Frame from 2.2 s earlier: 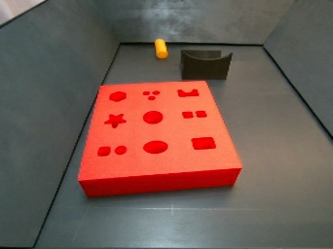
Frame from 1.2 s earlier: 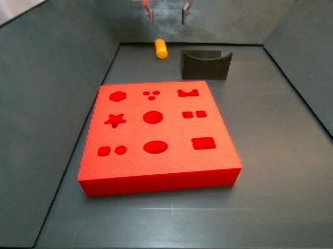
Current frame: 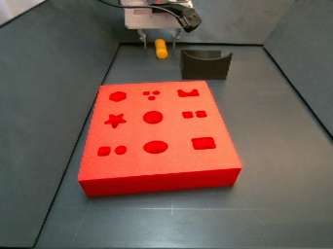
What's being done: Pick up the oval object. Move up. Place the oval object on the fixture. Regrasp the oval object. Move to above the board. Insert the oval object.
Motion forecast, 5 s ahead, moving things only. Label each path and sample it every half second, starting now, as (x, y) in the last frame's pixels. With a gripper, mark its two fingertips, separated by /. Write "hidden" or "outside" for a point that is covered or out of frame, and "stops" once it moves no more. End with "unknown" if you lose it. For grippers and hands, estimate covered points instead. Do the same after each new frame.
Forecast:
yellow oval peg: (161, 48) (161, 48) (161, 48) (160, 49) (160, 49) (159, 40) (159, 29) (160, 14) (163, 7) (171, 9) (180, 11)
gripper: (173, 48)/(149, 48) (173, 52)/(148, 52) (170, 50)/(155, 50) (168, 51)/(157, 51) (167, 50)/(156, 50) (166, 46)/(155, 46) (167, 33)/(155, 33) (167, 18)/(155, 19) outside (173, 0)/(159, 0) (189, 15)/(174, 15)

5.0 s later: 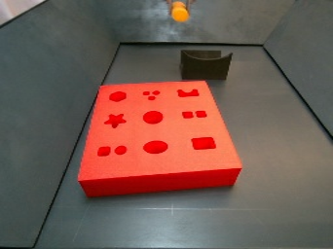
yellow oval peg: (180, 11) (193, 8) (206, 4) (211, 3) (210, 16) (208, 41) (205, 54) stops
gripper: (189, 15)/(174, 15) (204, 11)/(188, 12) (217, 7)/(200, 8) (221, 6)/(204, 7) (218, 23)/(203, 23) (215, 49)/(201, 48) (223, 62)/(193, 60) (228, 41)/(196, 40) (233, 21)/(198, 18) (239, 3)/outside (238, 3)/outside

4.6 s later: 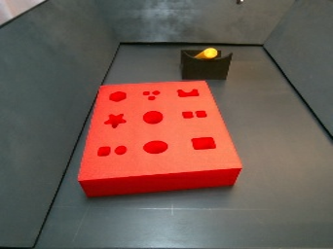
yellow oval peg: (204, 56) (204, 56) (204, 56) (204, 56) (204, 56) (204, 56) (204, 56) (204, 56) (204, 49) (204, 37) (203, 24)
gripper: (239, 3)/outside (237, 3)/outside (236, 1)/outside outside outside outside (223, 26)/(190, 24) (220, 47)/(189, 47) (220, 55)/(190, 56) (211, 47)/(197, 47) (212, 21)/(197, 22)

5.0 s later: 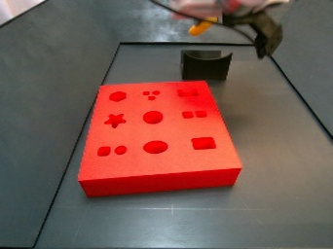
yellow oval peg: (203, 24) (203, 1) hidden hidden hidden hidden hidden (129, 8) (137, 44) (156, 93) (162, 110)
gripper: (212, 21)/(197, 22) outside outside outside outside outside outside outside (151, 30)/(116, 31) (176, 91)/(144, 91) (180, 102)/(150, 102)

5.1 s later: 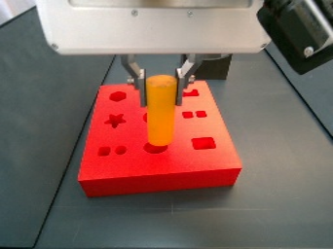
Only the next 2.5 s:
yellow oval peg: (161, 110) (160, 119) (159, 119) (157, 124) (154, 133) (152, 140)
gripper: (177, 103)/(148, 104) (176, 112)/(148, 113) (175, 111)/(147, 112) (173, 113)/(145, 114) (169, 122)/(143, 123) (165, 139)/(141, 138)

